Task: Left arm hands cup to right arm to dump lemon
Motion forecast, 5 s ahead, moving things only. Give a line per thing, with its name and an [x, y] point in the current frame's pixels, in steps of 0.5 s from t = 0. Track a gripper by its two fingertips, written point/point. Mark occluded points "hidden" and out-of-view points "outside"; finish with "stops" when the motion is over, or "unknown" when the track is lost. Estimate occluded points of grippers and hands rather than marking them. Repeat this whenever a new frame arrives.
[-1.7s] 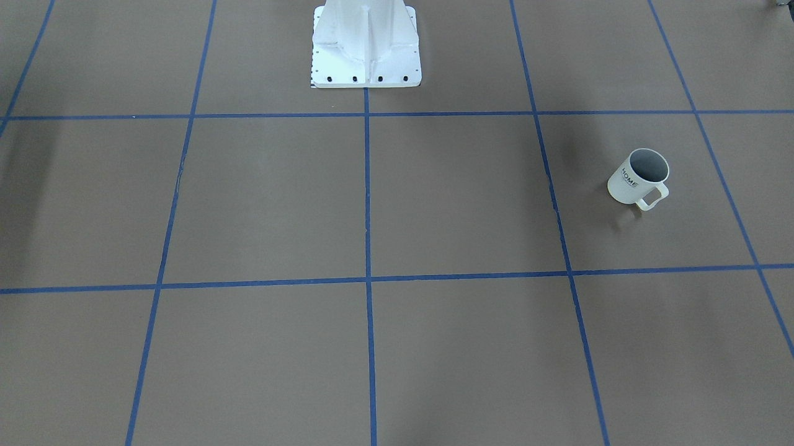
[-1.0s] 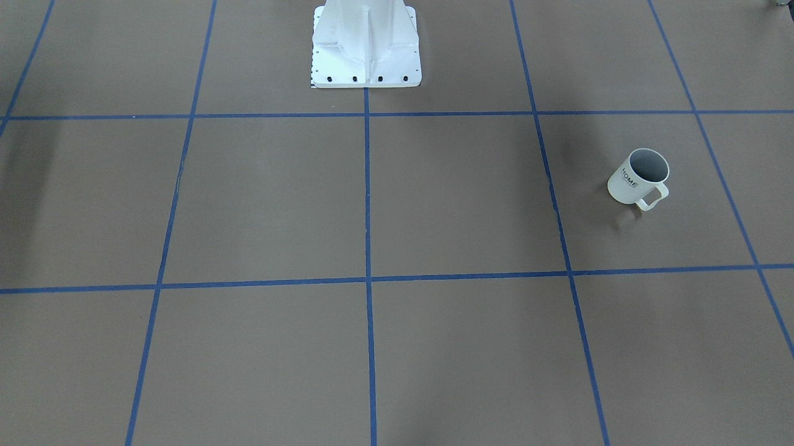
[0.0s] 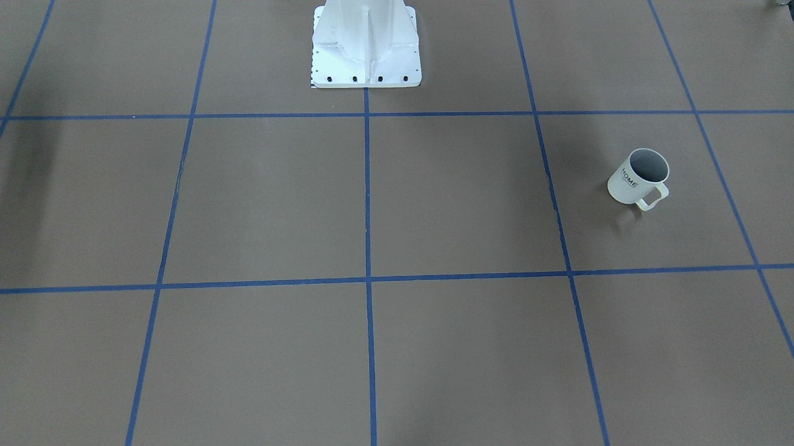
white HOME mug: [639, 178] [639, 178] [639, 178] [639, 178] [639, 178] [627, 186] [615, 194] [576, 212] [527, 236] [473, 241] [426, 225]
robot's left gripper: outside [777, 200]/[727, 188] [715, 186]/[674, 182] [690, 173]/[652, 170] [668, 175]/[657, 174] [651, 165]/[650, 165] [645, 181]/[643, 181] [610, 213]/[609, 213] [560, 240]/[558, 240] [494, 235]/[492, 235] [453, 219]/[451, 219]
robot's right gripper: outside outside outside outside outside outside [7, 249]/outside [140, 273]/[74, 308] [264, 258]/[207, 291] [368, 209]/[320, 238] [394, 196]/[349, 223]

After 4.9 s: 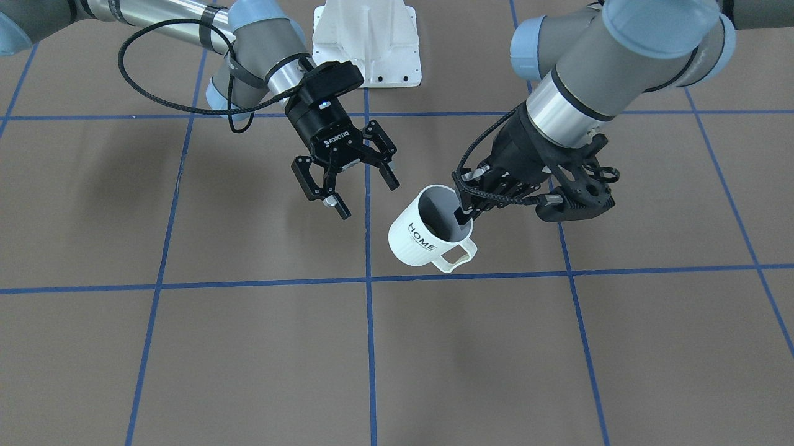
white HOME mug: [431, 228] [414, 218] [397, 208] [389, 203] [386, 199] [380, 195] [374, 191] [364, 192] [330, 210] [248, 241] [157, 220]
lemon slice: hidden hidden [387, 209] [384, 207] [380, 204] [374, 201] [369, 197] [359, 198] [326, 217] [261, 254] hidden
robot's left gripper: [460, 223]/[458, 223] [440, 212]/[438, 212] [425, 204]/[423, 204] [419, 201]/[417, 201] [414, 197]/[412, 197] [404, 188]/[402, 188] [400, 185]/[398, 185] [416, 183]/[386, 181] [504, 200]/[451, 192] [632, 241]/[575, 229] [756, 254]/[696, 236]
robot's right gripper: [393, 194]/[348, 221] [393, 197]/[349, 224] [391, 199]/[348, 224] [390, 199]/[347, 224] [389, 200]/[346, 225] [389, 200]/[345, 225] [388, 202]/[347, 226] [385, 204]/[345, 227] [354, 225]/[308, 247] [280, 265]/[223, 288] [175, 264]/[111, 288]

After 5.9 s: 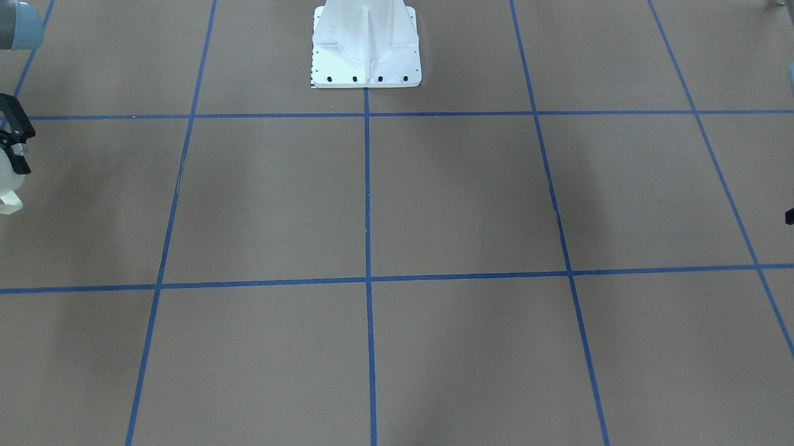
robot's right gripper: [28, 182]/outside outside outside outside outside outside outside outside outside outside outside

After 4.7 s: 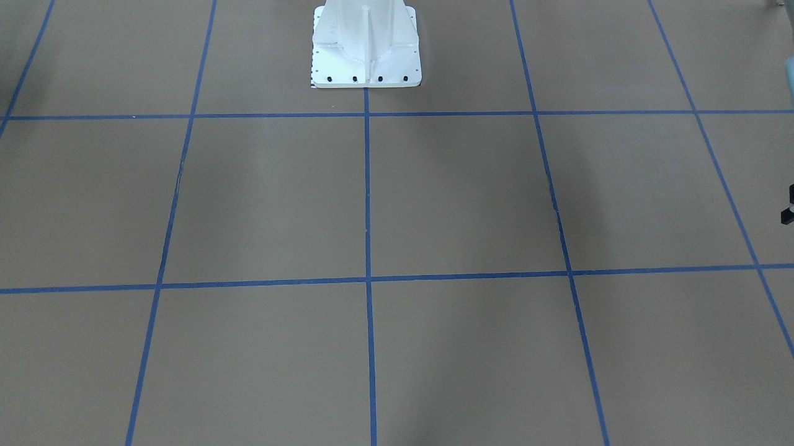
white HOME mug: hidden hidden hidden hidden hidden hidden hidden hidden [145, 297] [253, 288] [312, 282]
robot's left gripper: outside/[782, 221] outside/[782, 222] outside/[782, 223] outside/[781, 223] outside/[780, 222] outside/[778, 222] outside/[765, 220] [757, 238]/[701, 223] [656, 234]/[601, 224] [582, 238]/[529, 237] [509, 256]/[458, 264]
robot's right gripper: outside outside outside outside outside outside outside [81, 284]/[26, 306] [213, 302]/[160, 322] [298, 303]/[244, 320] [344, 301]/[291, 315]

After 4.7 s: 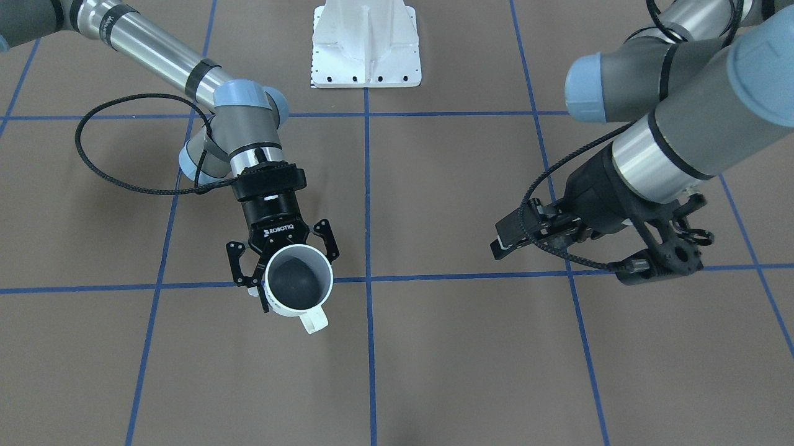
white HOME mug: [299, 284] [323, 280] [346, 276] [360, 263] [368, 253] [364, 255] [362, 256] stops
robot's left gripper: [547, 249]/[495, 253] [486, 253]/[434, 262] [446, 259]/[391, 270] [427, 257]/[372, 267] [425, 255]/[370, 263] [424, 254]/[370, 261] [409, 256]/[375, 260] [396, 254]/[377, 256] [392, 252]/[377, 254] [388, 253]/[383, 254] [387, 254]/[385, 255]
robot's right gripper: [322, 300]/[269, 316] [352, 299]/[301, 310] [366, 286]/[318, 296] [382, 274]/[334, 284] [382, 272]/[333, 281] [380, 273]/[330, 282] [378, 274]/[329, 284] [376, 276]/[327, 285] [375, 276]/[326, 285] [375, 276]/[326, 285] [374, 269]/[319, 279]

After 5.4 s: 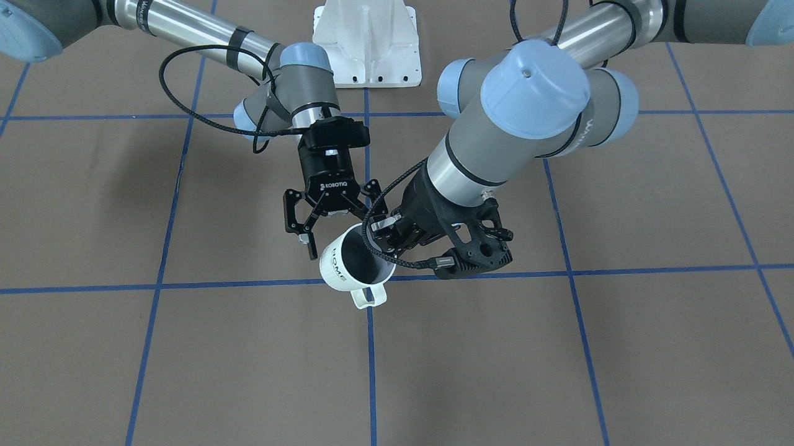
white HOME mug: [357, 261] [360, 264] [376, 269] [423, 278] [471, 287] [532, 280] [611, 250] [646, 233] [663, 222] stops
robot's left gripper: [388, 256]/[386, 256] [390, 258]/[388, 258] [398, 263]/[396, 264] [445, 283]/[443, 283] [491, 295]/[489, 295] [563, 276]/[561, 277] [641, 250]/[639, 250] [680, 222]/[678, 222] [690, 218]/[689, 218] [706, 218]/[682, 215] [793, 214]/[741, 205]
robot's right gripper: [371, 252]/[316, 262] [377, 215]/[326, 223] [374, 174]/[320, 185] [354, 205]/[296, 214] [310, 255]/[248, 271] [218, 283]/[152, 298] [98, 280]/[28, 294] outside outside outside outside

